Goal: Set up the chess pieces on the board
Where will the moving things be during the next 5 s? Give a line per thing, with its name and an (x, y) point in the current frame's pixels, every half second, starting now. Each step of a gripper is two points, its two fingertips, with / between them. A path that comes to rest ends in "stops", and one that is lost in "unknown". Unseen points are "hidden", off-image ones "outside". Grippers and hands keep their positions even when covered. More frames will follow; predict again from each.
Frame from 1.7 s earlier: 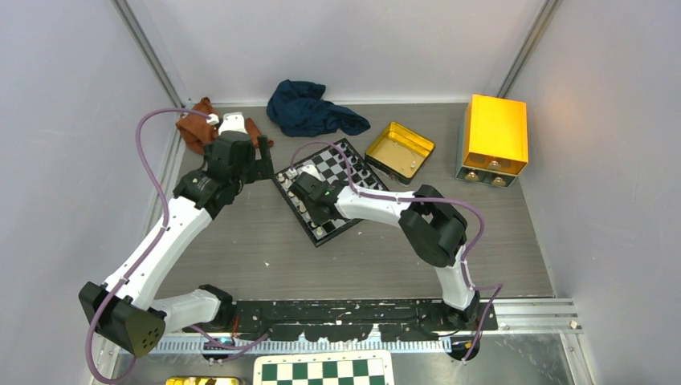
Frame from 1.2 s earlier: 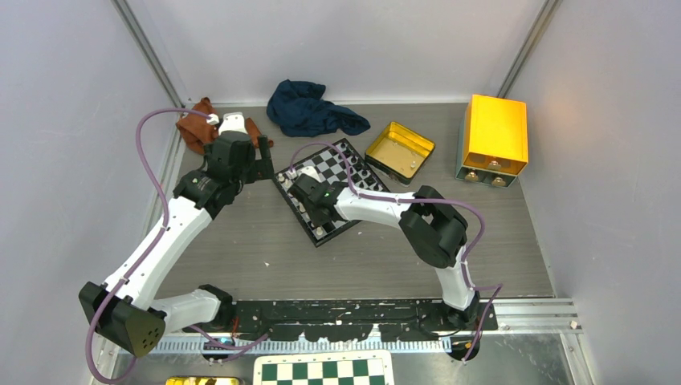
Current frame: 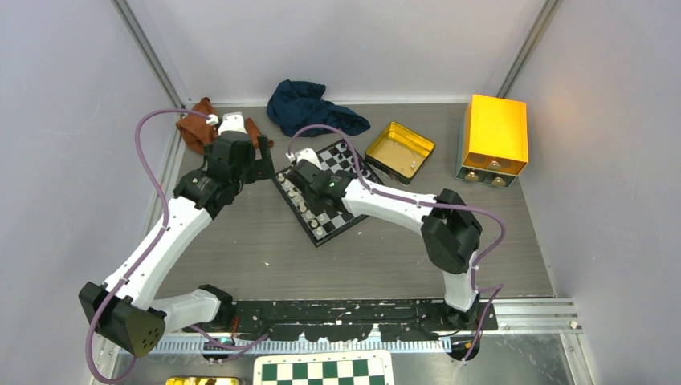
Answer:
robot's right gripper: (316, 201)/(323, 198) (367, 144)/(380, 143) (400, 149)/(412, 150) (411, 147)/(423, 149) (408, 157)/(420, 159) (409, 162)/(418, 163) (410, 164)/(416, 165) (411, 164)/(417, 165) (413, 162)/(417, 163) (414, 162)/(417, 163) (407, 154)/(409, 154)

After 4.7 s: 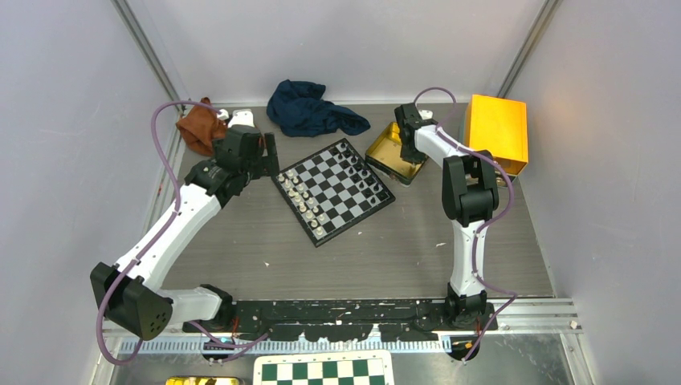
robot's right gripper: (414, 162)/(417, 163) (397, 150)/(400, 150) (356, 175)/(359, 174) (331, 210)/(334, 209) (328, 219)/(331, 218) (327, 222)/(329, 221) stops

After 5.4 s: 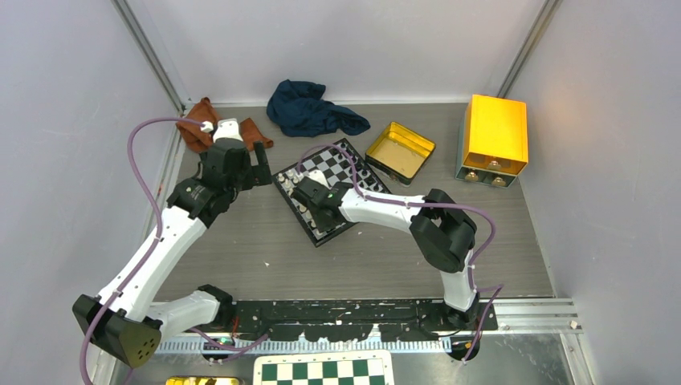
open yellow tin: (400, 151) (400, 151) (400, 151) (400, 151) (401, 150) (401, 150) (407, 144) (412, 139) (414, 138) (417, 136) (420, 135)
robot's left gripper: (232, 175)/(266, 168) (232, 175)/(266, 169) (235, 176)/(269, 170) (242, 181)/(275, 174) (244, 183)/(276, 175) (244, 183)/(276, 176) (244, 184)/(275, 177) (240, 186)/(271, 178) (237, 186)/(268, 176) (238, 199)/(267, 185) (248, 214)/(272, 198)
robot's right gripper: (325, 226)/(331, 223) (321, 204)/(328, 201) (374, 153)/(381, 152) (386, 159)/(393, 159) (383, 162)/(391, 161) (383, 160)/(388, 160) (387, 151)/(391, 151) (397, 140)/(401, 141) (394, 139)/(401, 139) (389, 132)/(394, 132) (380, 147)/(382, 147)

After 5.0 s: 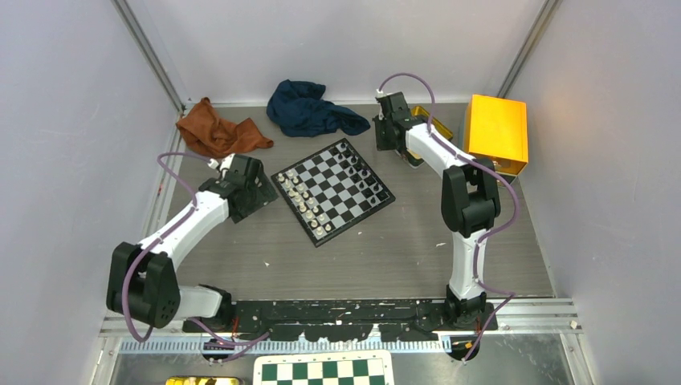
white chess pawn: (328, 227) (328, 227) (328, 227) (328, 227) (328, 227) (327, 227) (325, 228) (315, 227) (310, 227) (307, 226) (304, 225)
robot's left gripper: (247, 214)/(272, 198) (251, 218)/(272, 203) (262, 220)/(273, 213) (268, 214)/(275, 209) (273, 207)/(279, 203) (275, 204)/(281, 200) (275, 203)/(281, 200) (276, 202)/(281, 199) stops
robot's right gripper: (380, 147)/(382, 147) (377, 161)/(378, 161) (376, 164)/(376, 164) (377, 172)/(377, 172) (376, 172)/(376, 172) (377, 175)/(377, 175) (382, 182)/(382, 182) (381, 190)/(381, 190) (382, 201)/(382, 201) (381, 204)/(381, 204) (381, 209)/(381, 209)

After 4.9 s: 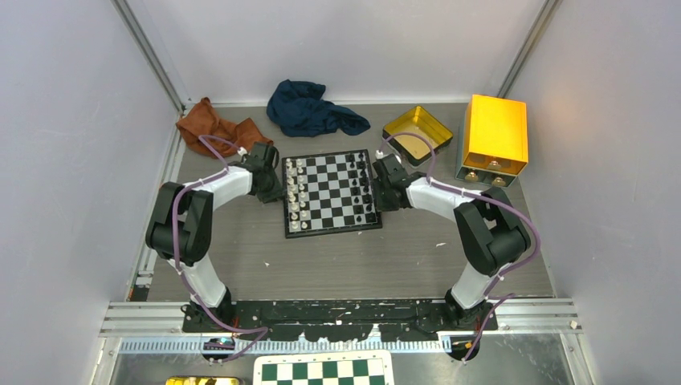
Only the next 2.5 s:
robot's left gripper: (278, 200)/(282, 198) (282, 199)/(286, 198) (273, 198)/(279, 196) (227, 162)/(256, 153) (220, 154)/(253, 151) (221, 153)/(254, 150)
robot's right gripper: (381, 209)/(381, 208) (382, 210)/(383, 210) (382, 202)/(383, 202) (414, 163)/(423, 164) (417, 152)/(442, 155) (422, 150)/(452, 157)

